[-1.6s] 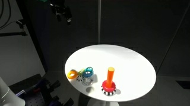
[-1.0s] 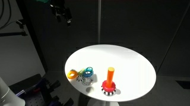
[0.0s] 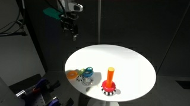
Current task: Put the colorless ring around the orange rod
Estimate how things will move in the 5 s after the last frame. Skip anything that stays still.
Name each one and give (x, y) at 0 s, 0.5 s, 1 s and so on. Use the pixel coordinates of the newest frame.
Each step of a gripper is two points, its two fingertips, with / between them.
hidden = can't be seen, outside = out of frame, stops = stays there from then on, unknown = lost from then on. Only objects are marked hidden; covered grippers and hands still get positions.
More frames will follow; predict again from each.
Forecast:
gripper: (74, 40)/(66, 36) (81, 51)/(74, 47) (85, 59)/(78, 55) (85, 61)/(79, 56) (85, 64)/(78, 60) (88, 73)/(81, 68) (91, 79)/(84, 74) (91, 79)/(83, 74) (92, 80)/(84, 75) (92, 81)/(85, 76) (91, 82)/(84, 77)

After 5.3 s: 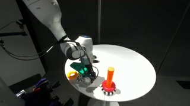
clear plastic ring: (87, 81) (87, 81) (88, 80) (88, 79) (90, 74) (93, 69) (96, 65) (99, 63) (103, 64) (105, 65) (108, 65)
gripper: (92, 83)/(84, 78) (92, 84)/(84, 79) (92, 84)/(85, 79) (93, 82)/(86, 77) (95, 77)/(88, 73) (97, 71)/(89, 67) (100, 68)/(92, 63) (104, 66)/(96, 61) (107, 67)/(100, 62) (110, 69)/(102, 62) (113, 69)/(105, 63)

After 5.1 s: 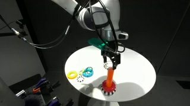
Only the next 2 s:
clear plastic ring: (109, 65) (109, 68) (109, 72) (109, 78) (109, 84)
gripper: (114, 69)/(106, 63) (114, 72)/(106, 65) (114, 73)/(106, 66) (113, 74)/(105, 66) (111, 73)/(103, 66)

